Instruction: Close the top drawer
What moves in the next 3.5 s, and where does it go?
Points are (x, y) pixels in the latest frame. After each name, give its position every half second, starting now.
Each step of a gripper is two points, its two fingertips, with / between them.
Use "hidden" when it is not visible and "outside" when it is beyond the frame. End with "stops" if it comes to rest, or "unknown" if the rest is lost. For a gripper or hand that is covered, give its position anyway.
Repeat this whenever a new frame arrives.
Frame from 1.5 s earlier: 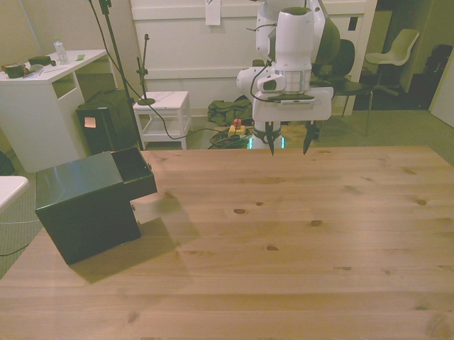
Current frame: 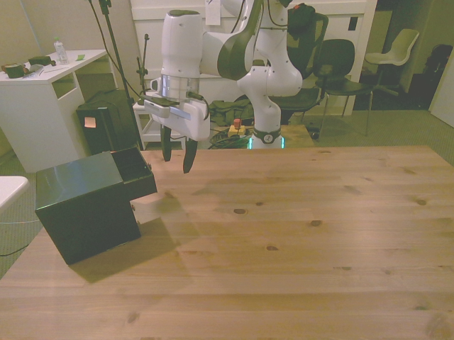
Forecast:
black metal drawer: (120, 178) (120, 178) (120, 178) (115, 179) (104, 182) (94, 184) (89, 186) (88, 186)
gripper: (169, 159)/(186, 170) (160, 156)/(172, 165) (151, 157)/(157, 163) (146, 163)/(146, 164) (135, 163)/(135, 163) (125, 166)/(125, 166) (123, 167)/(123, 167) (121, 165)/(121, 165)

